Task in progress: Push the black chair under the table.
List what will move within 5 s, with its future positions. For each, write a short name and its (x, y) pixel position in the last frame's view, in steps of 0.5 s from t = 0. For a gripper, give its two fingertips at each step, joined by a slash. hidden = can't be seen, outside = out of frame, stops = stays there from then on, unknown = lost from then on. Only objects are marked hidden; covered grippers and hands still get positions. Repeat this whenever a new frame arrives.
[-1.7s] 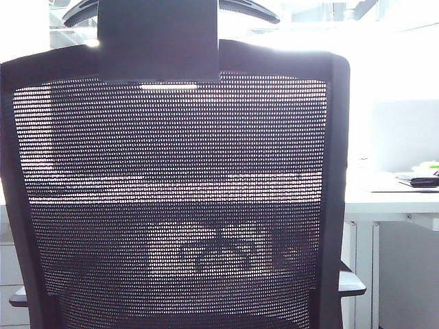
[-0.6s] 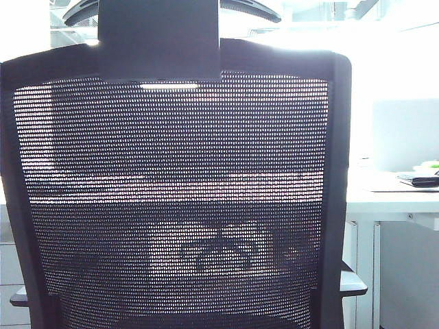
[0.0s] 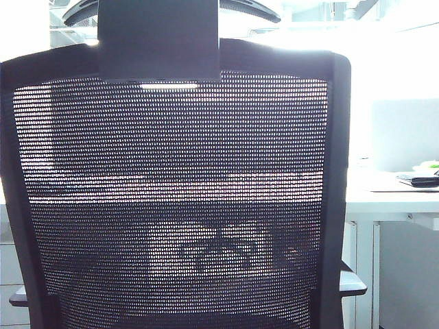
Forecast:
black mesh office chair: (180, 185) (180, 185) (180, 185) (180, 185) (180, 185) (180, 185) (181, 185) (181, 186) (184, 186) (189, 187) (193, 187)
left gripper: outside (13, 66)/(13, 61) (10, 79)/(10, 74) (9, 96)/(9, 92) (15, 104)/(15, 100) (14, 100)/(14, 96) (23, 100)/(23, 95) (43, 108)/(43, 103) (60, 118)/(60, 113) (72, 122)/(71, 118) (87, 127)/(86, 123)
right gripper: outside (273, 14)/(272, 10) (292, 51)/(292, 46) (311, 96)/(311, 91) (304, 101)/(303, 96) (309, 100)/(309, 95) (314, 98)/(314, 93) (303, 105)/(303, 101) (289, 114)/(290, 110) (293, 115)/(293, 110) (285, 121)/(287, 116)

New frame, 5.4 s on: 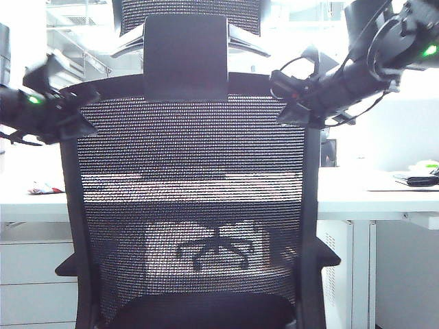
left gripper: (97, 134)/(96, 130) (102, 135)/(101, 131) (105, 133)/(104, 129) (108, 133)/(107, 129) (109, 135)/(108, 131) (103, 138)/(102, 134) (87, 132)/(85, 128) (34, 54)/(32, 51) outside outside outside
right gripper: (276, 123)/(278, 119) (277, 123)/(279, 119) (269, 123)/(270, 119) (269, 123)/(270, 120) (270, 125)/(271, 121) (279, 115)/(280, 111) (298, 90)/(299, 86) (344, 19)/(345, 14) outside outside outside

